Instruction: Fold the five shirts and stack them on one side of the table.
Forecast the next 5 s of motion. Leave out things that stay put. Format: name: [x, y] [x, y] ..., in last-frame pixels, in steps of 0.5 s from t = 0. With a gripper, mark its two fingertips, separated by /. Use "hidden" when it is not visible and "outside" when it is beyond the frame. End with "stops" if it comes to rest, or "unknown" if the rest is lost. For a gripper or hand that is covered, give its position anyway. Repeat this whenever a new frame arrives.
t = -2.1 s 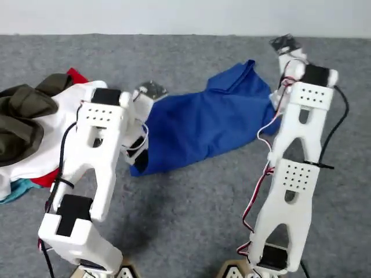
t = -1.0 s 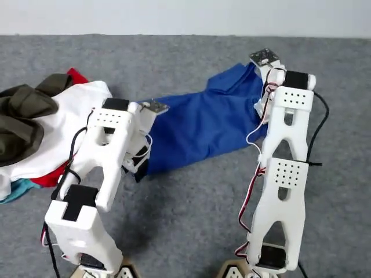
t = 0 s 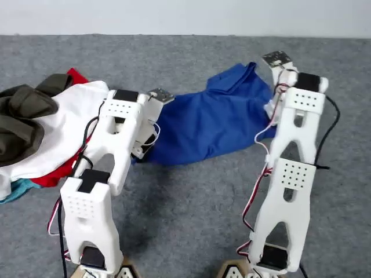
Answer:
blue shirt: [209, 119] [217, 127] [222, 137] [224, 148] [226, 157] stops
left gripper: [141, 162]/[136, 160] [137, 170]/[132, 169] [137, 181]/[130, 177] [140, 194]/[130, 186] [141, 201]/[131, 192] [136, 194]/[132, 191] [136, 194]/[131, 191] [135, 198]/[130, 194] [134, 205]/[128, 200] [133, 209]/[128, 203] [133, 209]/[128, 203]
right gripper: [276, 127]/[280, 129] [291, 139]/[295, 141] [298, 144]/[304, 147] [300, 146]/[307, 150] [293, 140]/[302, 144] [260, 126]/[275, 128] [250, 123]/[267, 125] [250, 121]/[265, 122] [247, 119]/[260, 120] [243, 122]/[257, 123] [239, 126]/[257, 126]

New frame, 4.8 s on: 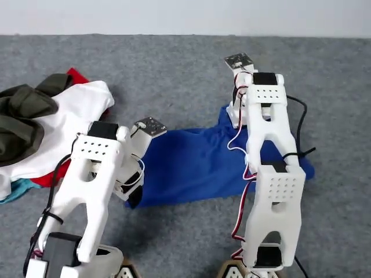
left gripper: [133, 209]/[128, 203] [133, 209]/[128, 203] [133, 209]/[128, 203] [133, 209]/[128, 203] [133, 209]/[128, 203] [134, 208]/[128, 202] [134, 207]/[128, 201] [135, 206]/[128, 199] [147, 193]/[121, 186] [149, 206]/[118, 194] [148, 217]/[118, 201]
right gripper: [239, 129]/[257, 129] [239, 122]/[257, 123] [244, 131]/[254, 131] [242, 130]/[248, 131] [237, 121]/[242, 121] [238, 115]/[244, 116] [250, 116]/[255, 117] [261, 116]/[267, 118] [284, 132]/[294, 137] [294, 154]/[306, 159] [288, 167]/[296, 171]

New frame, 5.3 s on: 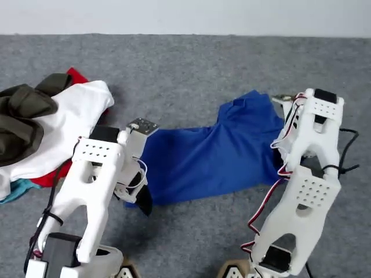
blue shirt: [223, 152] [230, 160] [237, 167] [246, 171] [246, 171] [246, 171] [246, 171] [246, 171] [246, 172] [246, 173] [244, 175]
right gripper: [281, 170]/[286, 172] [301, 181]/[306, 184] [322, 192]/[326, 196] [338, 191]/[343, 196] [327, 168]/[337, 175] [295, 139]/[308, 145] [277, 128]/[292, 133] [277, 127]/[287, 130] [283, 127]/[288, 129] [293, 133]/[297, 136] [288, 149]/[292, 152]

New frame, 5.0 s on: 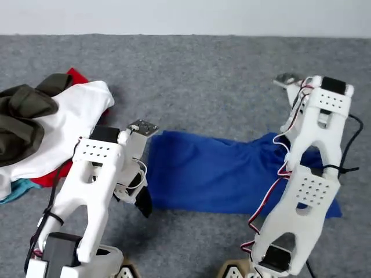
blue shirt: [244, 175] [240, 178] [239, 179] [238, 179] [238, 180] [237, 180] [237, 180] [236, 180] [245, 180] [260, 180] [276, 181]
left gripper: [147, 218]/[118, 202] [147, 218]/[118, 202] [147, 218]/[118, 202] [147, 218]/[118, 202] [149, 215]/[119, 199] [159, 200]/[123, 188] [168, 185]/[127, 177] [161, 186]/[146, 181] [184, 188]/[179, 185] [226, 191]/[222, 187] [268, 195]/[265, 190]
right gripper: [288, 149]/[292, 152] [281, 171]/[286, 174] [273, 172]/[280, 174] [266, 172]/[274, 175] [263, 173]/[272, 176] [278, 175]/[287, 179] [293, 178]/[301, 182] [314, 199]/[322, 204] outside outside outside

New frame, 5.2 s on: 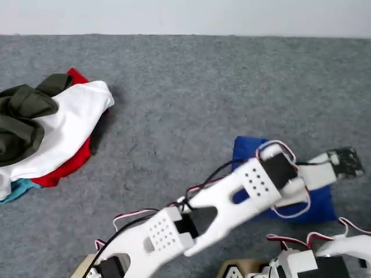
blue shirt: [282, 181] [282, 184] [282, 186] [282, 189] [282, 189] [282, 189] [283, 188] [284, 185] [284, 184] [286, 183] [301, 172]
left gripper: [285, 196]/[282, 191] [266, 174]/[261, 169] [246, 153]/[240, 148] [227, 131]/[220, 127] [207, 153]/[202, 149] [196, 166]/[191, 163] [196, 166]/[191, 163] [196, 166]/[191, 163] [196, 166]/[191, 163] [191, 174]/[187, 170] [188, 178]/[184, 174]
right gripper: outside outside outside [299, 183]/[307, 187] [289, 191]/[297, 194] [289, 192]/[297, 194] [305, 180]/[313, 183] [324, 162]/[335, 167] [318, 175]/[329, 182] [312, 185]/[320, 191] [319, 175]/[323, 178]

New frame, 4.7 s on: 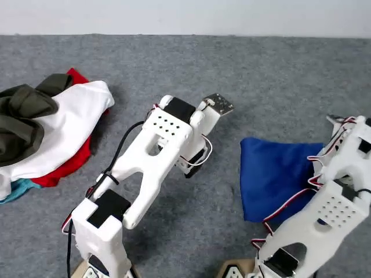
blue shirt: [288, 182] [325, 164] [362, 161] [370, 165] stops
dark olive shirt: [22, 118] [22, 118] [22, 118] [22, 118] [22, 118] [22, 118] [22, 118] [17, 110] [9, 92] [34, 73] [188, 132]
left gripper: [188, 178]/[184, 174] [188, 178]/[184, 174] [188, 177]/[184, 174] [187, 172]/[182, 169] [161, 162]/[154, 159] [101, 151]/[91, 148] [40, 139]/[28, 138] outside outside outside [131, 51]/[124, 48]
right gripper: [315, 183]/[319, 186] outside outside outside outside outside [261, 143]/[273, 142] [266, 150]/[278, 148] [276, 161]/[287, 158] [289, 164]/[299, 163] [289, 164]/[299, 163]

